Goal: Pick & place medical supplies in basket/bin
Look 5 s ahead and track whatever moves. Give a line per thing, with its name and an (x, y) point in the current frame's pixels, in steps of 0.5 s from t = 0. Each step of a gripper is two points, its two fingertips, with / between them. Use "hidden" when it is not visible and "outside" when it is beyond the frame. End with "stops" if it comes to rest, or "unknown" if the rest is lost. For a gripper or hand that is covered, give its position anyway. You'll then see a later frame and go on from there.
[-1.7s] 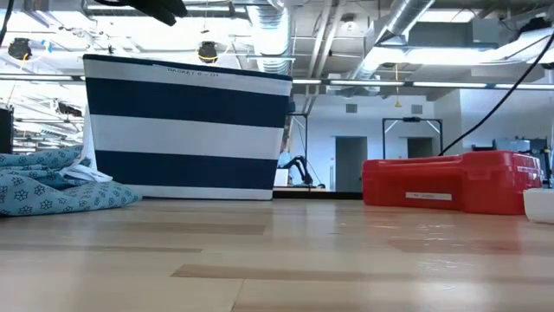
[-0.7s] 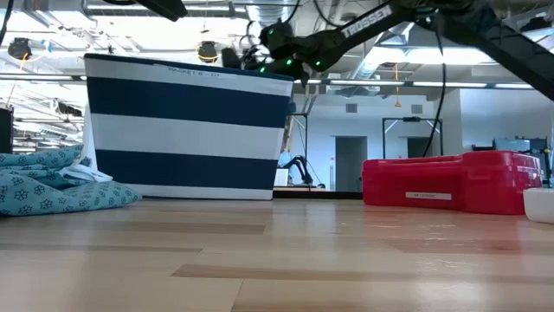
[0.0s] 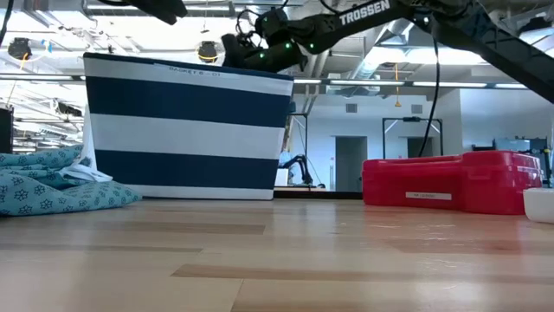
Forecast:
white and blue pill organizer: (544, 205) (544, 205) (544, 205) (544, 205) (544, 205) (532, 206) (473, 211) (422, 212) (376, 209) (330, 206) (320, 205)
robot's left gripper: (176, 23)/(184, 18) (173, 27)/(181, 20) (167, 14)/(175, 4) outside (156, 5)/outside (161, 10)/outside (168, 14)/(176, 6) (179, 29)/(186, 20) (227, 27)/(234, 14) (269, 108)/(274, 110) (276, 112)/(276, 112)
robot's right gripper: (206, 81)/(211, 89) (229, 9)/(236, 22) outside outside outside outside (424, 81)/(424, 81) (538, 182)/(538, 182) (330, 144)/(330, 144) (301, 79)/(301, 79) (322, 113)/(321, 121)

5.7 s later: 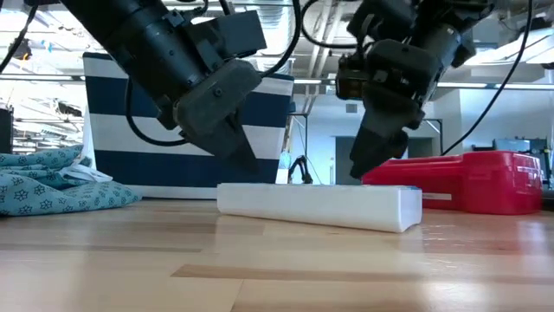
white and blue pill organizer: (320, 205) (332, 194) (326, 191) (319, 172) (315, 169) hidden hidden hidden (268, 9) (343, 98) (436, 210)
robot's left gripper: (254, 167)/(254, 167) (249, 214)/(249, 214) (253, 210)/(253, 210) (267, 204)/(267, 204) (277, 163)/(277, 163) (277, 100)/(277, 100) outside outside outside outside (180, 16)/(180, 16)
robot's right gripper: (353, 159)/(353, 175) (354, 184)/(354, 204) (338, 185)/(341, 217) (327, 152)/(326, 191) (313, 131)/(312, 174) (285, 80)/(277, 126) outside outside outside outside outside

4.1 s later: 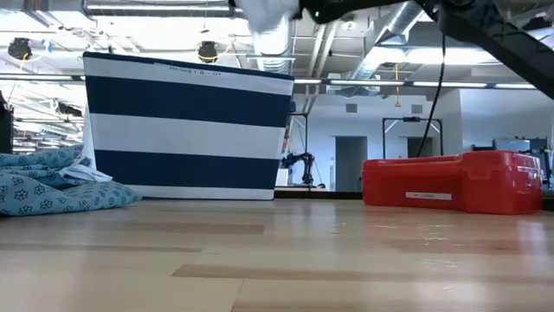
white and blue pill organizer: (268, 9) (362, 120) (455, 232) (467, 247) (467, 247) (467, 247) (467, 247) (467, 247) (467, 247) (463, 246) (392, 206)
robot's left gripper: outside outside (183, 17)/(183, 17) outside outside outside outside outside outside stops

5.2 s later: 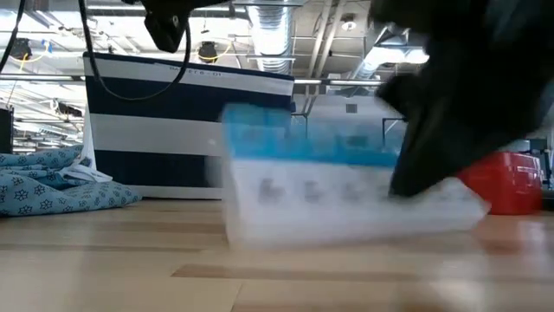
white and blue pill organizer: (346, 180) (300, 194) (291, 197) (291, 197) (291, 197) (290, 196) (282, 197) (271, 198) stops
robot's left gripper: outside (243, 33)/(243, 31) (240, 92)/(241, 91) (251, 93)/(252, 92) (250, 101)/(251, 100) (250, 101)/(251, 100) (254, 106)/(255, 105) (228, 150)/(229, 149) (253, 157)/(253, 157) (259, 151)/(259, 151) (252, 158)/(252, 158)
robot's right gripper: (411, 216)/(411, 216) (368, 192)/(368, 192) (354, 77)/(354, 77) (329, 145)/(329, 145) (319, 134)/(319, 134) (308, 179)/(308, 179) (297, 189)/(297, 189) (286, 147)/(286, 147) (334, 0)/(334, 0) (384, 44)/(384, 44) (361, 93)/(362, 96)

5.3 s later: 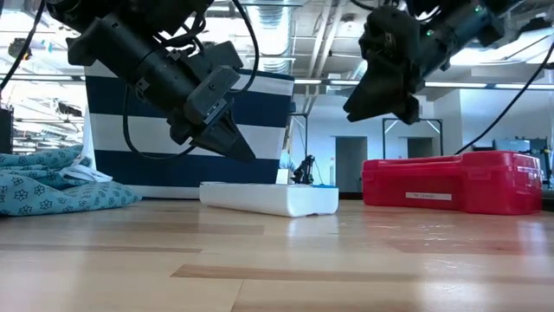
white and blue pill organizer: (269, 198) (269, 198) (269, 198) (269, 198) (269, 198) (272, 198) (277, 199) (279, 200) (278, 191) (277, 182) (289, 182)
robot's left gripper: (252, 158)/(252, 158) (253, 158)/(253, 158) (252, 160)/(252, 160) (233, 176)/(233, 176) (234, 176)/(234, 176) (237, 190)/(237, 190) (229, 198)/(229, 198) (224, 199)/(224, 199) (218, 200)/(218, 200) (217, 200)/(217, 200) (226, 195)/(226, 195)
robot's right gripper: (345, 109)/(348, 117) (330, 101)/(335, 113) (320, 126)/(324, 144) (306, 153)/(314, 172) (311, 160)/(321, 177) (291, 180)/(301, 196) (285, 185)/(296, 203) (291, 180)/(302, 201) (288, 174)/(300, 198) (270, 154)/(281, 182) (275, 162)/(287, 189)

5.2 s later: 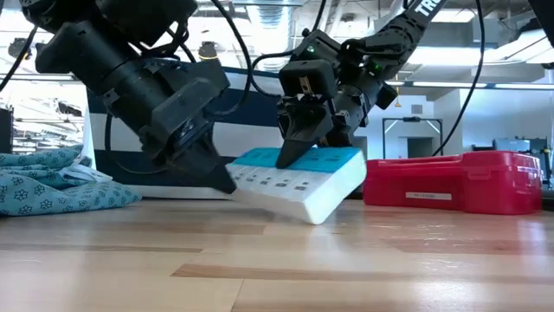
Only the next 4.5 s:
white and blue pill organizer: (294, 183) (290, 180) (248, 114) (206, 48) (206, 21) (237, 49) hidden hidden hidden hidden
robot's left gripper: (235, 187)/(235, 187) (255, 163)/(255, 163) (265, 96)/(265, 96) outside outside outside outside outside outside outside
robot's right gripper: (279, 165)/(291, 191) (284, 171)/(291, 191) (276, 163)/(280, 181) (197, 48)/(198, 70) (195, 4)/(201, 16) (231, 44)/(237, 51) (214, 111)/(222, 114) (213, 120)/(223, 122) (213, 49)/(223, 54) (293, 32)/(300, 40)

